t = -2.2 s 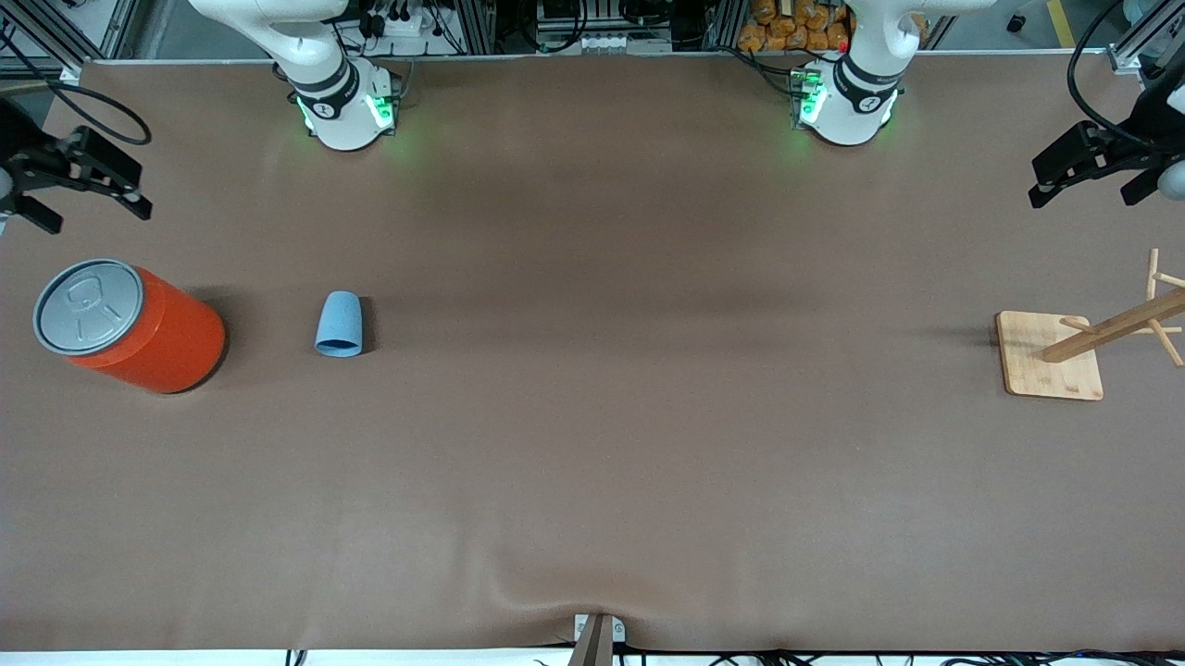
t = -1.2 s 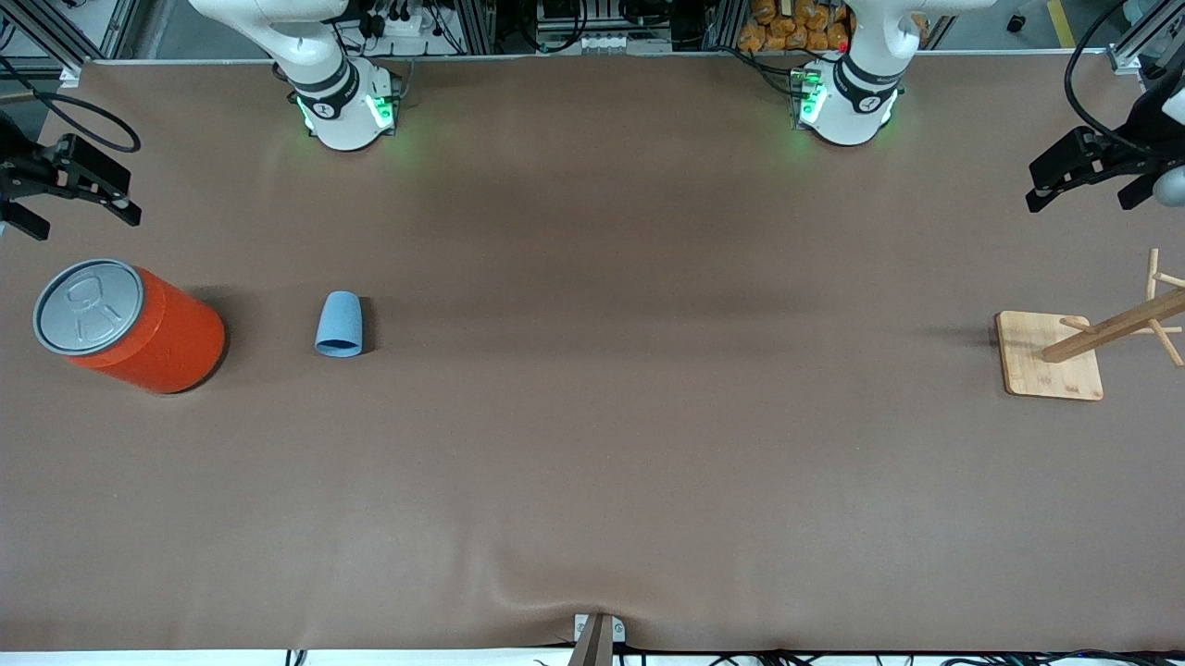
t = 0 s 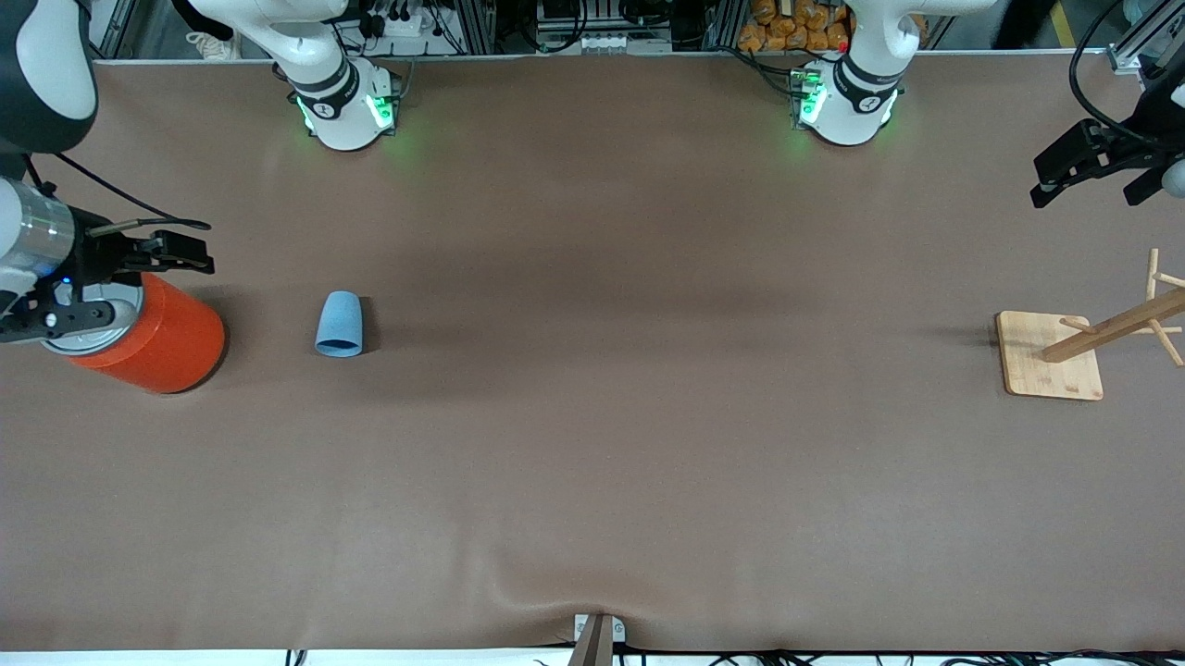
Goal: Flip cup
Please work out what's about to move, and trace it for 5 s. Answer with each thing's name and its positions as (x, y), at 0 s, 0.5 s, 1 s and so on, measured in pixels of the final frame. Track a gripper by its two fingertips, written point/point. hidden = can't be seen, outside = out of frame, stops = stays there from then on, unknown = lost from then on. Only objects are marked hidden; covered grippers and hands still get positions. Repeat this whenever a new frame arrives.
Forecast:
blue cup: (339, 324) (339, 324) (339, 324) (339, 324) (339, 324) (339, 329) (414, 335) (567, 332) (610, 313) (617, 316) (621, 318)
robot's left gripper: (1037, 202)/(1123, 199) (1034, 196)/(1119, 193) (1031, 193)/(1115, 190) (1030, 195)/(1115, 192) (1025, 210)/(1108, 207) (1018, 231)/(1100, 228) (1013, 235)/(1095, 234) (1001, 237)/(1081, 236) (985, 238)/(1061, 238) (982, 246)/(1057, 247) (925, 263)/(993, 269)
robot's right gripper: (141, 278)/(208, 266) (208, 274)/(270, 274) (270, 295)/(325, 295) (304, 307)/(353, 306) (313, 331)/(360, 326) (313, 344)/(353, 334) (387, 356)/(428, 328) (561, 361)/(578, 318) (623, 331)/(621, 295) (632, 338)/(628, 304) (631, 340)/(629, 300)

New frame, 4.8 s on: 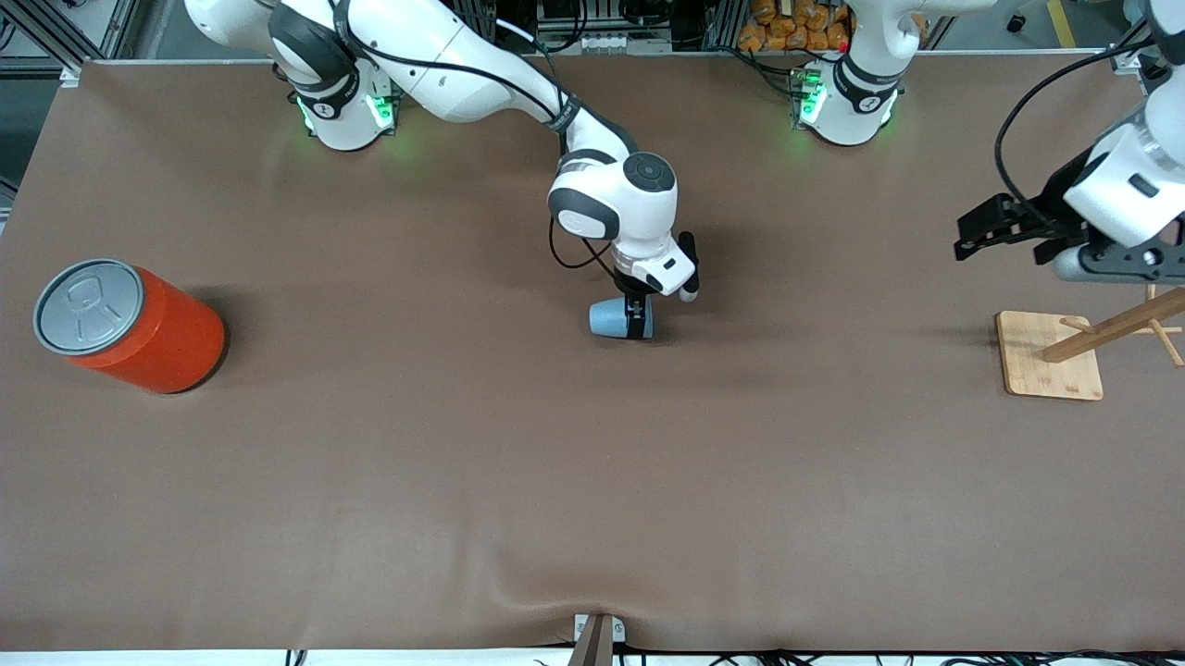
blue cup: (620, 318) (622, 319) (622, 322) (624, 319) (624, 315) (624, 313) (624, 313) (624, 313) (623, 316) (641, 326) (727, 352)
robot's left gripper: (959, 254)/(1032, 257) (887, 282)/(954, 291) (836, 305)/(900, 316) (780, 319)/(835, 329) (693, 320)/(736, 323) (648, 304)/(682, 306) (637, 303)/(660, 306) (632, 306)/(650, 309) (619, 306)/(625, 307) (620, 324)/(621, 324) (733, 348)/(735, 348)
robot's right gripper: (632, 337)/(630, 302) (629, 341)/(628, 302) (623, 341)/(623, 301) (607, 326)/(618, 281) (414, 380)/(461, 332) (191, 378)/(266, 336) (92, 284)/(176, 278) (76, 245)/(151, 252) stops

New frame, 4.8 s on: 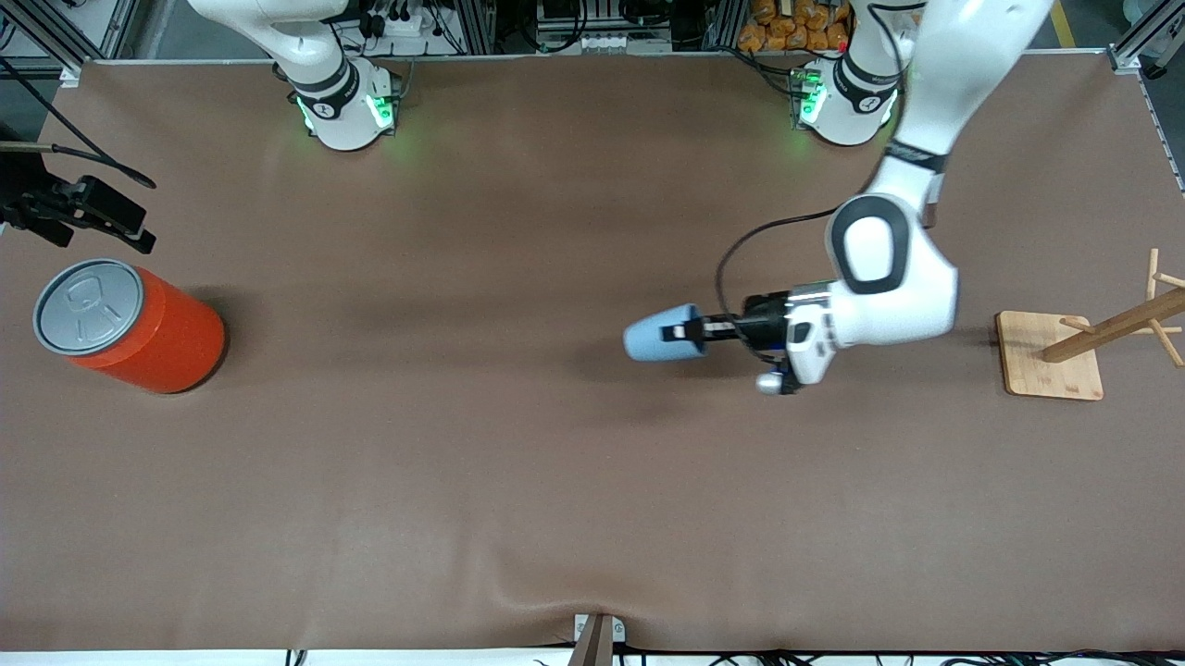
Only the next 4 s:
blue cup: (663, 335) (805, 373) (917, 406) (908, 418) stops
robot's left gripper: (665, 335)/(666, 335) (816, 362)/(819, 362) (900, 402)/(903, 402) (888, 419)/(892, 419) (878, 436)/(909, 436) (905, 401)/(970, 403) (965, 334)/(1043, 337) (1003, 278)/(1085, 279) (980, 219)/(1060, 222)

